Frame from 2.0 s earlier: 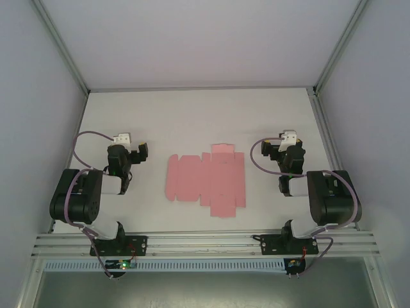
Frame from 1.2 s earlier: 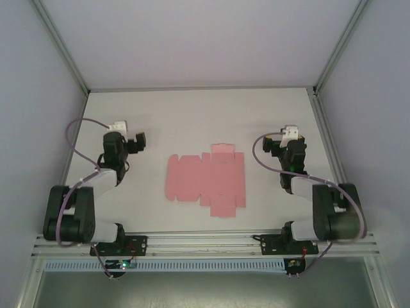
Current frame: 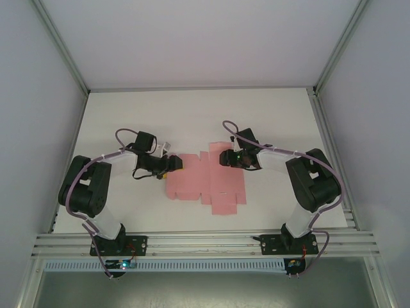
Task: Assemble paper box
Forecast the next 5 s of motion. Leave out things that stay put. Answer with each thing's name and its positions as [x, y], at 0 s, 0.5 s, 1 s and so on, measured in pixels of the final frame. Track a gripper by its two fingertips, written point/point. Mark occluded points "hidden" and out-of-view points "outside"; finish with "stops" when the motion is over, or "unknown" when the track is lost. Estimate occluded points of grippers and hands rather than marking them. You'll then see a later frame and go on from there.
pink paper box: [209, 178] [208, 159] [214, 141] [211, 135] [213, 169] [213, 169] [213, 168] [213, 168] [214, 169] [210, 160] [206, 162]
robot's left gripper: [176, 172]/[184, 167] [184, 152]/[185, 152] [185, 141]/[185, 141] [177, 139]/[178, 139] [150, 155]/[170, 153] [166, 143]/[184, 145] [171, 140]/[188, 139] [178, 149]/[192, 148] [178, 146]/[196, 145] [162, 148]/[181, 147] [150, 157]/[167, 151]
robot's right gripper: [220, 160]/[230, 161] [228, 141]/[241, 141] [242, 143]/[246, 141] [245, 139]/[245, 139] [235, 159]/[235, 159] [224, 153]/[224, 152] [221, 151]/[221, 151] [219, 144]/[219, 144] [218, 145]/[218, 145] [225, 138]/[225, 138] [226, 142]/[226, 142]

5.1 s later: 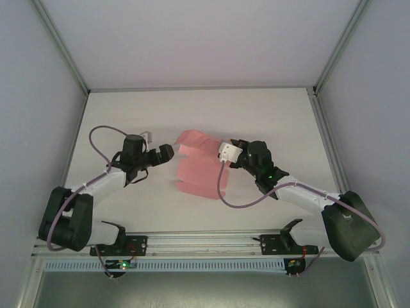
pink paper box: [206, 163] [205, 161] [205, 159] [206, 160] [209, 166] [214, 167] [217, 167] [217, 166] [217, 165] [216, 165] [213, 166]
robot's left gripper: [155, 155]/[172, 149] [172, 152]/[185, 149] [181, 148]/[192, 145] [164, 142]/[181, 141] [159, 132]/[179, 131] [179, 142]/[190, 147] [194, 152]/[200, 156] [200, 149]/[206, 152] [195, 148]/[205, 154] [193, 148]/[205, 155] [184, 148]/[197, 156]
robot's right gripper: [226, 142]/[226, 142] [227, 140]/[228, 140] [227, 139]/[228, 139] [228, 140]/[228, 140] [224, 143]/[224, 143] [222, 141]/[222, 141] [220, 145]/[220, 145] [223, 145]/[223, 144] [221, 144]/[221, 143] [216, 142]/[216, 141] [215, 145]/[215, 145]

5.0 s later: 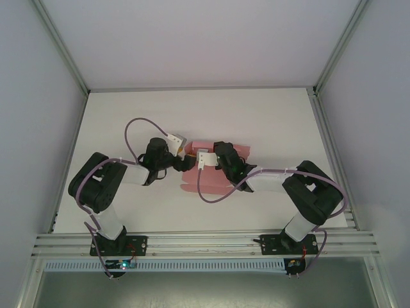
pink paper box: [213, 166] [211, 166] [212, 171] [212, 173] [212, 176] [212, 176] [213, 169] [213, 166] stops
robot's left gripper: [184, 148]/[197, 156] [168, 145]/[186, 151] [152, 141]/[171, 142] [185, 155]/[195, 161] [191, 158]/[198, 163] [184, 160]/[198, 169] [150, 145]/[169, 145] [179, 152]/[188, 156] [192, 153]/[197, 157] [195, 152]/[201, 157] [195, 153]/[201, 157]

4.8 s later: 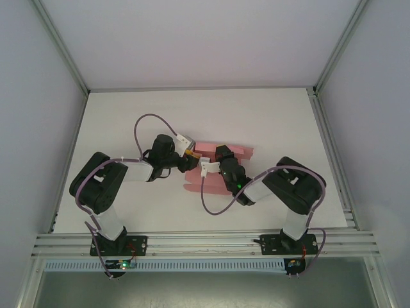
pink paper box: [215, 166] [216, 166] [216, 166] [219, 165] [217, 166] [213, 168] [210, 168] [207, 163] [204, 158] [201, 151] [199, 155]
robot's left gripper: [195, 153]/[200, 158] [197, 150]/[202, 154] [199, 147]/[200, 148] [199, 146]/[200, 146] [191, 150]/[199, 151] [191, 147]/[199, 148] [192, 150]/[193, 150] [189, 140]/[189, 140] [188, 139]/[189, 139] [178, 135]/[179, 135] [179, 137]/[180, 137]
robot's right gripper: [218, 147]/[218, 146] [219, 147]/[219, 147] [220, 147]/[220, 147] [220, 146]/[220, 146] [216, 148]/[216, 148] [215, 148]/[215, 148] [212, 156]/[216, 143] [233, 135]/[252, 118] [221, 133]/[241, 119] [239, 139]/[262, 128] [232, 148]/[251, 136]

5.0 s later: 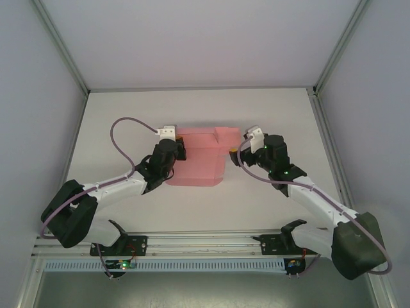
pink paper box: [199, 155] [199, 155] [198, 154] [196, 152] [194, 156] [192, 151] [190, 148] [188, 143] [187, 144] [187, 147] [186, 152]
robot's left gripper: [179, 137]/[180, 137] [179, 137]/[180, 137] [178, 136]/[179, 136] [178, 135]/[179, 135] [177, 137]/[178, 137] [170, 134]/[171, 134] [167, 132]/[168, 132] [162, 127]/[162, 127] [162, 124]/[163, 123] [165, 130]/[166, 130] [167, 131]/[168, 131]
robot's right gripper: [232, 148]/[252, 137] [228, 143]/[248, 131] [230, 154]/[248, 142] [219, 144]/[234, 132] [211, 148]/[225, 133] [227, 146]/[246, 133] [210, 154]/[216, 152] [210, 146]/[210, 146] [218, 139]/[222, 138] [245, 114]/[262, 109] [217, 141]/[225, 132]

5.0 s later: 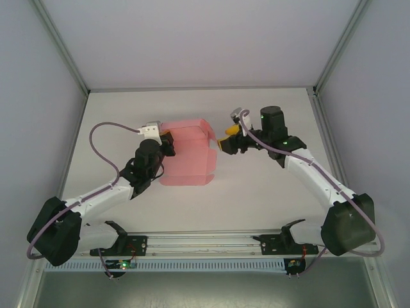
pink paper box: [186, 152] [186, 151] [188, 145] [198, 138] [204, 136] [203, 144] [203, 147] [204, 149] [203, 151] stops
robot's left gripper: [167, 131]/[168, 131] [168, 131]/[169, 131] [168, 129]/[169, 129] [173, 129]/[174, 129] [176, 131]/[177, 130] [174, 137]/[175, 136] [176, 136]/[177, 135] [180, 135]/[181, 135] stops
robot's right gripper: [217, 141]/[224, 132] [200, 148]/[206, 138] [205, 125]/[206, 124] [214, 115]/[214, 115] [216, 109]/[216, 109] [213, 113]/[222, 110] [233, 124]/[253, 116] [229, 125]/[236, 119] [218, 132]/[221, 127] [213, 137]/[218, 131] [213, 135]/[221, 128]

